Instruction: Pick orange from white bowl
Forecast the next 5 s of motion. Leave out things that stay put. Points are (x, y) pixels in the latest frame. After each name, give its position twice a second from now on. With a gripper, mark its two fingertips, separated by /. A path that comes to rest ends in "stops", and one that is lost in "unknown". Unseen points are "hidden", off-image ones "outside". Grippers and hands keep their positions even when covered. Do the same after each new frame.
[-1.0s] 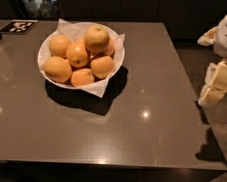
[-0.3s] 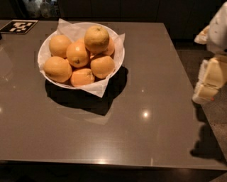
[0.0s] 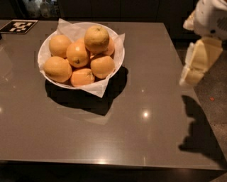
robot gripper: (185, 85)/(185, 27) (174, 68)/(173, 7) (168, 60)/(168, 0) (129, 47)/(132, 0) (120, 42)/(123, 0) (102, 42)/(107, 1) (93, 43)/(99, 4) (100, 43)/(105, 8) (105, 45)/(110, 10) (102, 44)/(107, 11) (98, 44)/(103, 12)

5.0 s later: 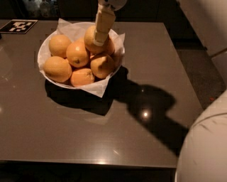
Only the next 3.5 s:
yellowish orange: (96, 39) (96, 39) (96, 39) (96, 39) (96, 39) (95, 35) (93, 25) (92, 25)
robot gripper: (98, 44)/(103, 12) (93, 48)/(98, 17) (94, 50)/(99, 20) (96, 52)/(101, 24) (95, 52)/(99, 30) (95, 49)/(99, 26) (92, 39)/(97, 15) (91, 41)/(96, 15)

